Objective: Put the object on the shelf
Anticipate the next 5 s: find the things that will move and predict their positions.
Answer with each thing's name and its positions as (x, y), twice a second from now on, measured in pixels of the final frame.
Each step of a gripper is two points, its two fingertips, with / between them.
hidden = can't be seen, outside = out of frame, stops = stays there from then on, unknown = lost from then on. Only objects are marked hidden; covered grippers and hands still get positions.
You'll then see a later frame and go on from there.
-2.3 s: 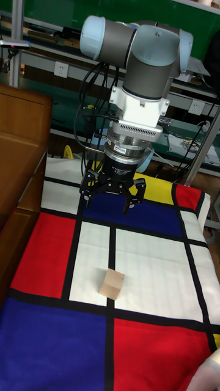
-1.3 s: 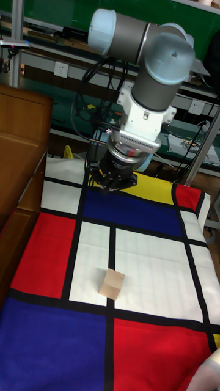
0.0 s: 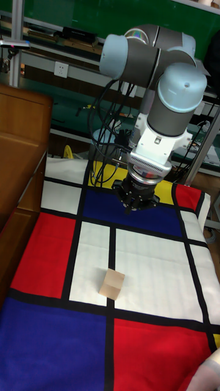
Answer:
black two-finger gripper: (126, 213)/(129, 214) (131, 226)/(134, 227) (134, 237)/(138, 238) (129, 242)/(138, 243) (124, 246)/(139, 248) (120, 249)/(137, 252) (118, 250)/(133, 252) (117, 251)/(128, 253) (119, 250)/(127, 251) (125, 246)/(129, 247) (128, 244)/(131, 245)

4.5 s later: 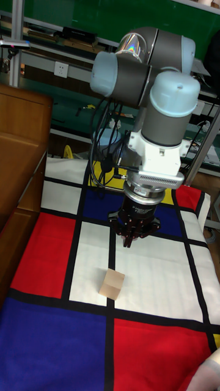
black two-finger gripper: (125, 246)/(129, 247) (128, 244)/(131, 245) (130, 242)/(133, 243) (130, 243)/(135, 244) (128, 247)/(136, 248) (125, 251)/(138, 252) (117, 262)/(134, 263) (106, 279)/(128, 279) (102, 287)/(125, 287) (103, 289)/(125, 290) (102, 289)/(124, 291)

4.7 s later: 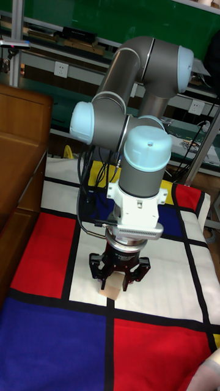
black two-finger gripper: (103, 289)/(124, 290) (101, 288)/(124, 292) (99, 288)/(124, 293) (97, 286)/(124, 293) (98, 285)/(123, 291) (98, 283)/(122, 289) (96, 280)/(121, 287) (94, 278)/(120, 285) (100, 281)/(127, 286) (105, 284)/(132, 285) (108, 288)/(133, 282)

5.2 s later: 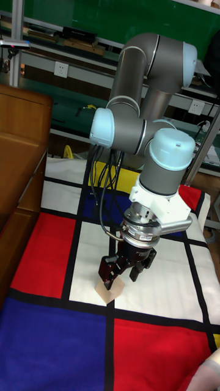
light wooden cube: (110, 288) (110, 288) (110, 288) (110, 288) (110, 288) (110, 286) (109, 284) (109, 275) (109, 253) (110, 232) (111, 216)
black two-finger gripper: (108, 289)/(133, 281) (107, 290)/(130, 281) (106, 292)/(127, 281) (106, 293)/(125, 282) (107, 293)/(124, 283) (107, 291)/(124, 283) (105, 290)/(124, 283) (103, 280)/(124, 275) (103, 257)/(124, 255) (102, 235)/(125, 234) (102, 217)/(126, 219)

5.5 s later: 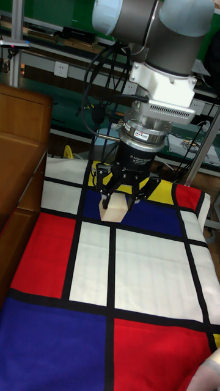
light wooden cube: (113, 208) (115, 215) (116, 207) (116, 189) (114, 174) (112, 164) (112, 167) (110, 168) (106, 166) (92, 148) (78, 131)
black two-finger gripper: (105, 209)/(129, 210) (107, 215)/(132, 217) (108, 207)/(133, 209) (107, 188)/(132, 190) (105, 173)/(131, 176) (104, 163)/(129, 166) (103, 165)/(129, 169) (101, 166)/(127, 170) (96, 162)/(123, 167) (82, 145)/(108, 149) (67, 128)/(94, 131)

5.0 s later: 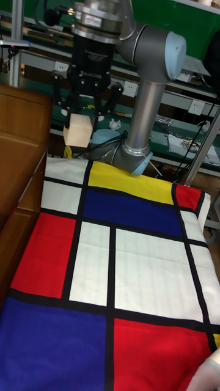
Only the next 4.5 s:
light wooden cube: (78, 131) (73, 129) (68, 127) (62, 127) (54, 124) (33, 115) (23, 120) (11, 126) (8, 141) (9, 152)
black two-finger gripper: (67, 128)/(94, 131) (62, 126)/(88, 130) (56, 124)/(82, 130) (50, 123)/(76, 129) (41, 120)/(68, 127) (19, 111)/(48, 116) (11, 117)/(38, 121) (2, 124)/(26, 127) (0, 140)/(24, 142) (0, 151)/(25, 153)

